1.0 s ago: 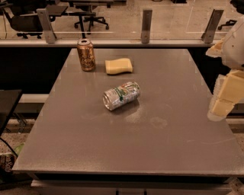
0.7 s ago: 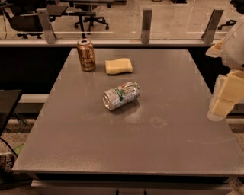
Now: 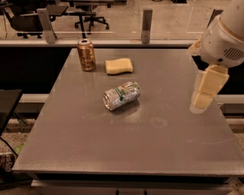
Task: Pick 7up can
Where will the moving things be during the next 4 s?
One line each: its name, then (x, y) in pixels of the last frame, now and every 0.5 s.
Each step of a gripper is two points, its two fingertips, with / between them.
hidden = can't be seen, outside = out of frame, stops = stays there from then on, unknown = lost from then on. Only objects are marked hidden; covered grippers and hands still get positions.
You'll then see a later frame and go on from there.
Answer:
silver and green 7up can: (122, 96) (122, 96) (122, 96) (122, 96) (122, 96) (122, 96) (122, 96) (122, 97) (122, 90)
robot gripper: (196, 111)/(189, 52) (173, 106)/(163, 54) (159, 105)/(147, 55) (147, 106)/(132, 58) (139, 111)/(122, 65) (134, 116)/(116, 72) (133, 118)/(114, 80) (128, 109)/(116, 84) (128, 98)/(118, 78)

